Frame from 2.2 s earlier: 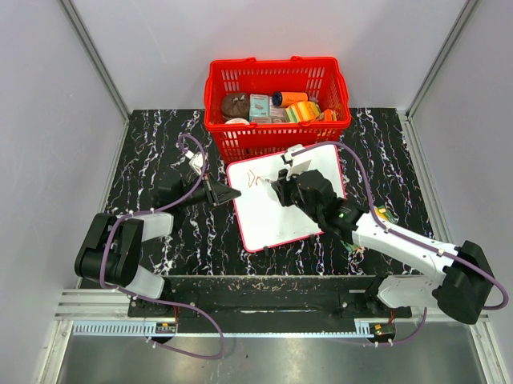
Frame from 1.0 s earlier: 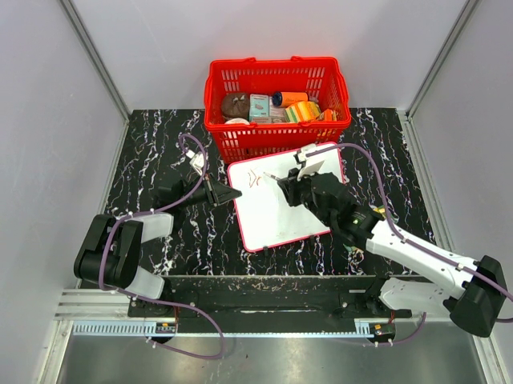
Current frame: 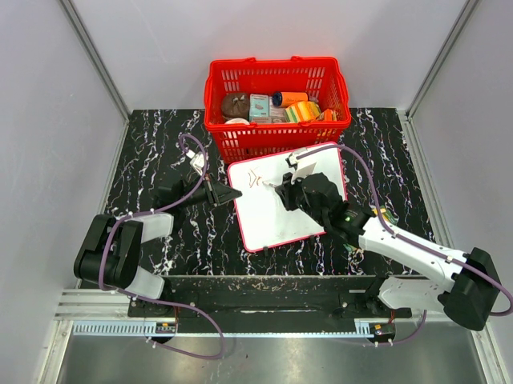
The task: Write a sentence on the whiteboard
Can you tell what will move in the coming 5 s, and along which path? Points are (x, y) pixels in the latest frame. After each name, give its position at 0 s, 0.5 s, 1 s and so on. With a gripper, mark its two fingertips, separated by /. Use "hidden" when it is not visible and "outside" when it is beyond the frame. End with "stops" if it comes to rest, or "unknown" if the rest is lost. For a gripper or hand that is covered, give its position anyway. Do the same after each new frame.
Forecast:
white marker pen: (277, 187) (277, 186) (278, 186) (278, 185) (277, 185) (275, 184) (275, 187) (277, 190) (280, 187) (284, 182) (286, 181)
robot's right gripper: (278, 188)/(280, 187) (278, 188)/(280, 187) (279, 187)/(281, 186) (280, 185)/(282, 184) (279, 185)/(282, 184) (278, 184)/(280, 183) (277, 186)/(279, 185) (279, 190)/(281, 189) (281, 188)/(283, 187) (285, 183)/(287, 182) (290, 178)/(292, 177)

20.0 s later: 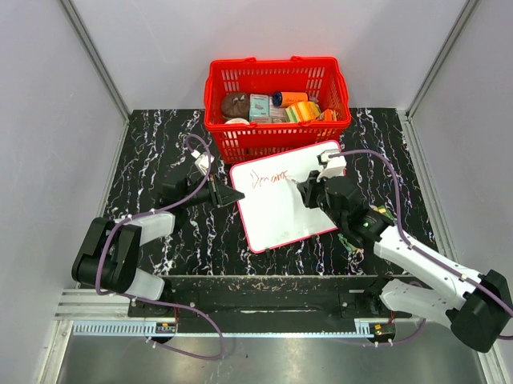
white marker pen: (298, 184) (301, 185) (299, 189) (303, 186) (305, 186) (304, 188) (303, 189) (300, 192) (290, 198) (277, 205) (271, 208)
robot's right gripper: (300, 184)/(303, 184) (302, 185)/(305, 184) (301, 189)/(303, 189) (307, 186)/(309, 185) (307, 186)/(310, 185) (307, 189)/(309, 189) (306, 189)/(308, 189) (305, 191)/(307, 191) (293, 199)/(296, 198) (277, 206)/(279, 205) (272, 209)/(274, 208)

